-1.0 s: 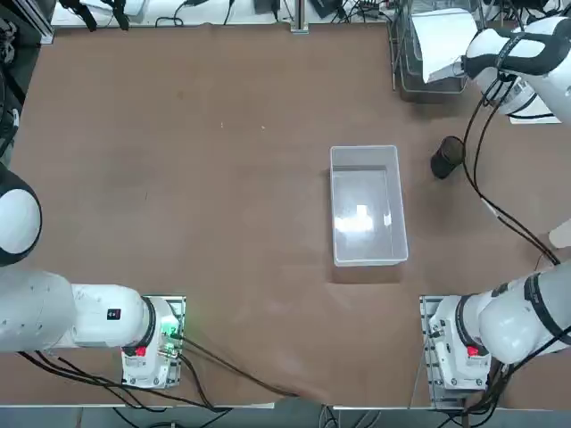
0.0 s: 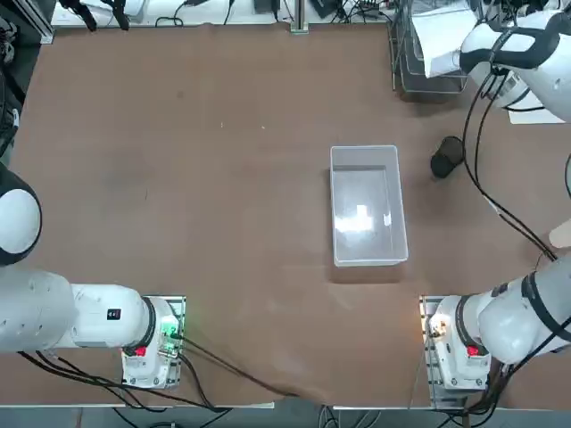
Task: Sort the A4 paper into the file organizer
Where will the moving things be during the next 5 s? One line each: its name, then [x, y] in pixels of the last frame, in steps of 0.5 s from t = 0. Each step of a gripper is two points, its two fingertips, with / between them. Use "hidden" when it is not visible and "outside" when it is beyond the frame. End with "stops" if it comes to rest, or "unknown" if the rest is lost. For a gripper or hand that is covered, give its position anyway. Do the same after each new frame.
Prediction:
white A4 paper sheet: [448, 38] [444, 32] [442, 25] [441, 20] [441, 15] [441, 11] [442, 23] [443, 30] stops
right gripper: [458, 56]/[458, 61] [456, 48]/[456, 53] [455, 39]/[455, 44] [454, 35]/[454, 40] [453, 31]/[454, 37] [452, 27]/[453, 34] [456, 15]/[461, 44] [466, 9]/[478, 40] [474, 4]/[491, 34] outside outside

